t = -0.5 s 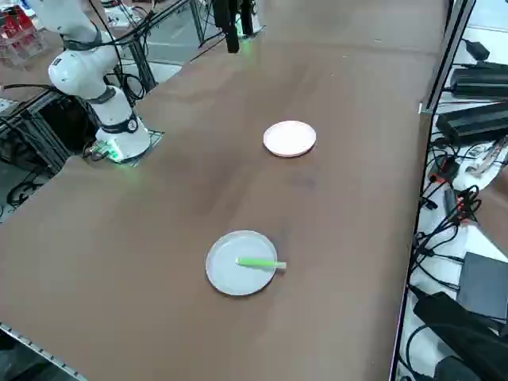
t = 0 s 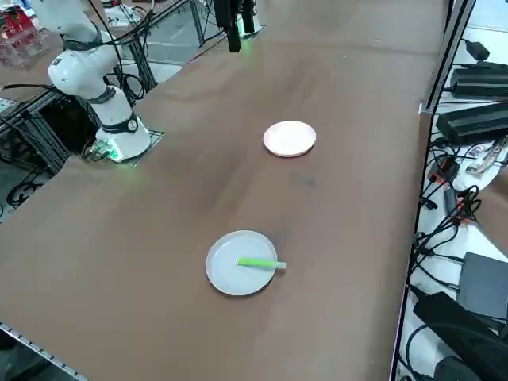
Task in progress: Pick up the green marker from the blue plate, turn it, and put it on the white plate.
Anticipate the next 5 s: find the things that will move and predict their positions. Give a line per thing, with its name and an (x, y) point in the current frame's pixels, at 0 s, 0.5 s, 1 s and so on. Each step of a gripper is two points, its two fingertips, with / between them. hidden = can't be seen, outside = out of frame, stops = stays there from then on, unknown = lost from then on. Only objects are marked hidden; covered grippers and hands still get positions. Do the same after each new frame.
green marker: (261, 263) (261, 263) (261, 263) (261, 263) (261, 263) (261, 263) (262, 260) (264, 251) (265, 241) (280, 200) (300, 147)
gripper: (235, 52)/(249, 34) (240, 80)/(256, 60) (247, 161)/(262, 136) (251, 227)/(266, 200) (251, 255)/(265, 228) (251, 270)/(263, 247) (250, 275)/(259, 254) (256, 273)/(260, 264) (261, 260)/(263, 255) (275, 179)/(278, 175) (299, 127)/(303, 125)

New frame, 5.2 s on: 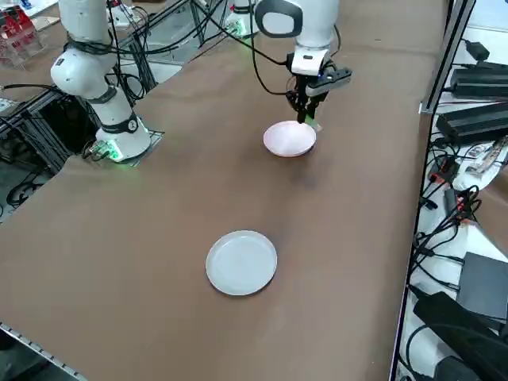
green marker: (310, 121) (309, 123) (307, 127) (302, 132) (297, 137) (294, 139) stops
gripper: (304, 121)/(308, 120) (307, 125)/(311, 125) (304, 130)/(309, 131) (297, 136)/(301, 136) (294, 138)/(299, 139) (289, 131)/(311, 134) (292, 113)/(320, 110) (284, 103)/(312, 92) (265, 82)/(287, 64) (247, 56)/(268, 37) (225, 45)/(245, 26)

